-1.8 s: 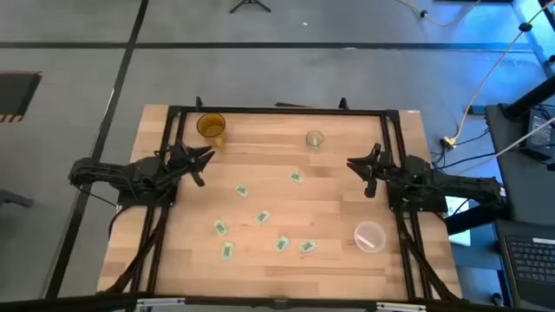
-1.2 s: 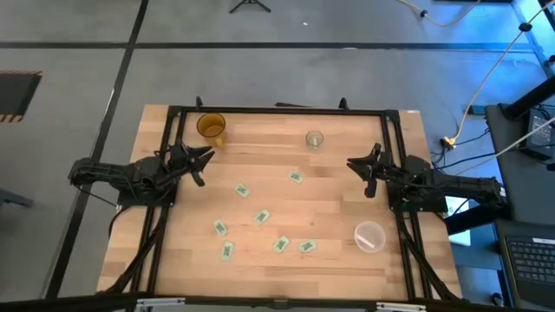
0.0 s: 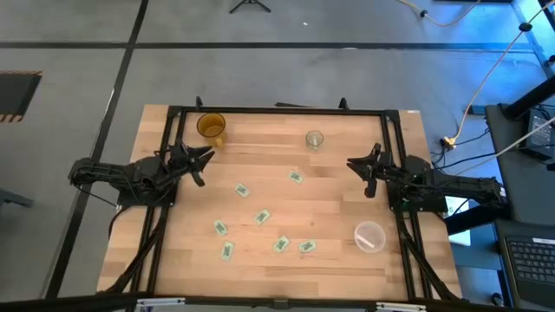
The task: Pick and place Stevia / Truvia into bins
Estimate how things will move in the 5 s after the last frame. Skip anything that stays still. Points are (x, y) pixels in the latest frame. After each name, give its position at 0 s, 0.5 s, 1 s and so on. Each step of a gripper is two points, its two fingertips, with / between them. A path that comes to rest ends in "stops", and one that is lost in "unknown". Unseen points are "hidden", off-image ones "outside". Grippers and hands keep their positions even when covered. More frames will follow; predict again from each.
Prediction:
robot's right gripper: (347, 163)/(348, 160) (347, 163)/(348, 160) (347, 163)/(348, 160) (354, 155)/(354, 150) (328, 157)/(328, 152) (303, 209)/(300, 204) (306, 235)/(303, 232) (310, 246)/(307, 242) (310, 245)/(308, 241) stops

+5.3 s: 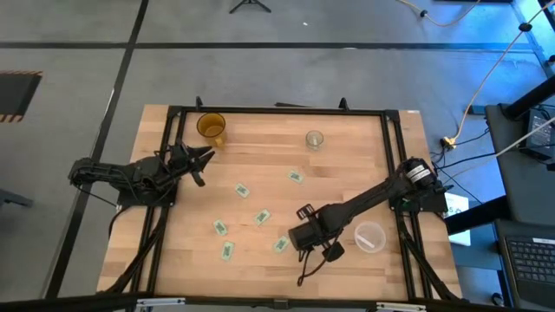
robot's right gripper: (315, 237)/(314, 236) (347, 230)/(346, 230) (371, 239)/(371, 238) (372, 237)/(371, 237) (372, 237)/(372, 236) (373, 239)/(373, 235) (355, 237)/(354, 232) (310, 212)/(308, 208) (300, 173)/(300, 168) (298, 161)/(298, 157) (299, 172)/(298, 169)

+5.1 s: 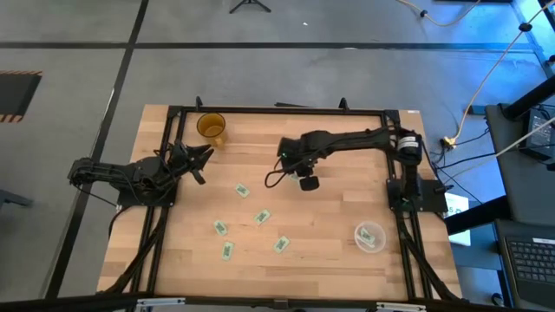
green sweetener packet: (296, 177) hidden hidden hidden hidden hidden hidden (358, 226) (364, 231) hidden hidden
robot's right gripper: (299, 174)/(298, 170) (300, 176)/(300, 173) (303, 183)/(302, 180) (302, 183)/(302, 182) (306, 182)/(306, 181) (318, 193)/(318, 193) (352, 220)/(352, 219) (370, 234)/(370, 233) (374, 243)/(374, 243) stops

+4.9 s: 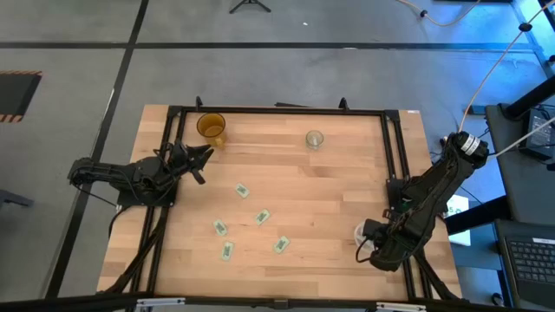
robot's right gripper: (375, 243)/(376, 242) (374, 248)/(375, 244) (352, 249)/(351, 244) (311, 227)/(309, 223) (297, 225)/(295, 221) (292, 239)/(290, 235) (289, 243)/(287, 239) stops

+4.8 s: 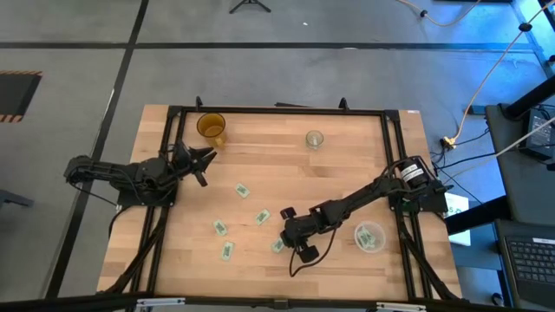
green sweetener packet: (278, 245) (300, 235) (322, 224) (358, 230) (362, 235) (364, 235) (366, 234) (368, 234) hidden (369, 234) (369, 234)
robot's left gripper: (214, 149)/(216, 153) (214, 149)/(216, 153) (214, 149)/(216, 153) (214, 149)/(216, 153) (214, 149)/(216, 153) (214, 149)/(216, 153) (214, 149)/(216, 153) (214, 149)/(216, 152) (215, 154)/(215, 160) (245, 169)/(245, 175) (250, 195)/(249, 201)
robot's right gripper: (287, 242)/(287, 242) (291, 238)/(291, 238) (330, 225)/(330, 225) (365, 233)/(365, 232) (373, 238)/(373, 238) (374, 234)/(374, 234) (374, 236)/(375, 234) (385, 236)/(386, 230) (353, 213)/(354, 207) (305, 202)/(305, 196) (277, 206)/(277, 201)

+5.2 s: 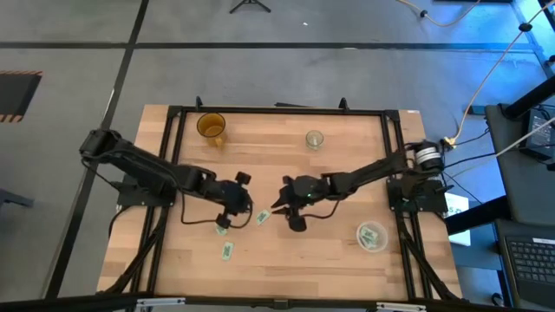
robot's left gripper: (253, 204)/(251, 209) (257, 215)/(254, 220) (258, 217)/(255, 221) (255, 222)/(252, 226) (260, 220)/(257, 224) (267, 221)/(264, 225) (263, 215)/(261, 220) stops

